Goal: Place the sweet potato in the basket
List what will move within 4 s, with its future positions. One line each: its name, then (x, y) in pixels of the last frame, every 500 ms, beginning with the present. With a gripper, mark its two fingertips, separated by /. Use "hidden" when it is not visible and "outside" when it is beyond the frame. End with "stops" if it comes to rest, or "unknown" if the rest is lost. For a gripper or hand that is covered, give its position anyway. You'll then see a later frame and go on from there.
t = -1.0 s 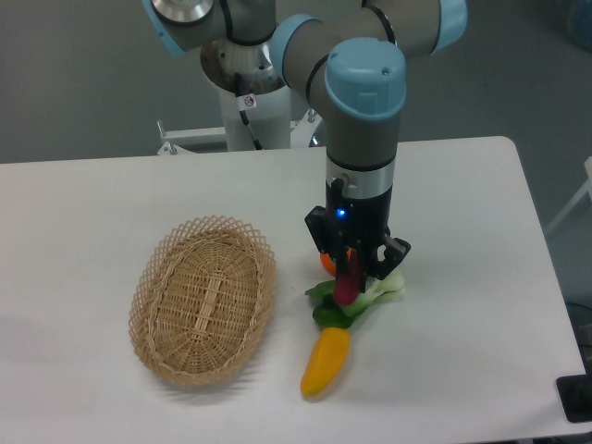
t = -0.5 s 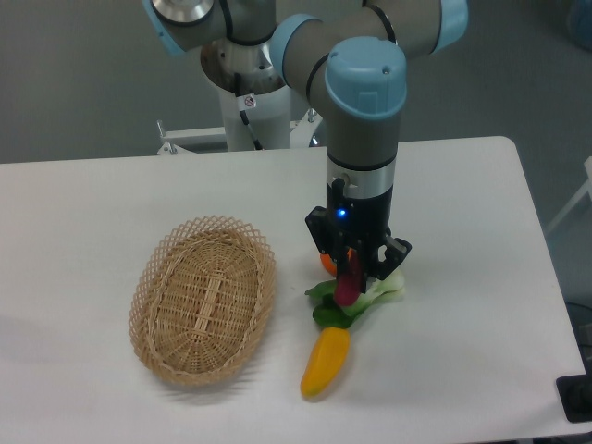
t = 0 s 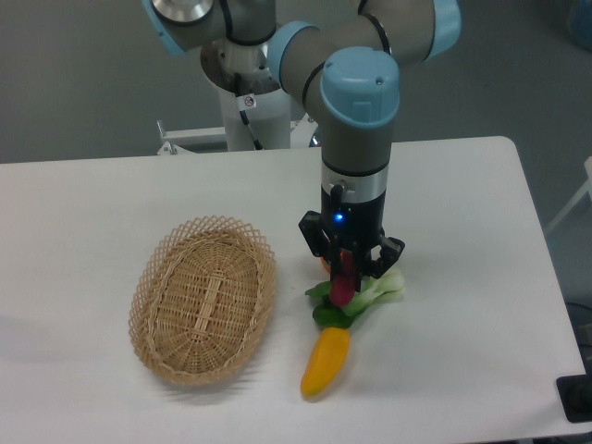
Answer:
purple sweet potato: (344, 277) (296, 278) (226, 297) (206, 298) (200, 293) (202, 298) stops
gripper: (358, 287)/(338, 280) (312, 287)/(292, 281) (235, 309)/(217, 304) (204, 317)/(188, 310) (204, 308)/(190, 299) (208, 311)/(186, 297) (214, 320)/(174, 297) (259, 331)/(211, 313) (336, 279)/(289, 253)

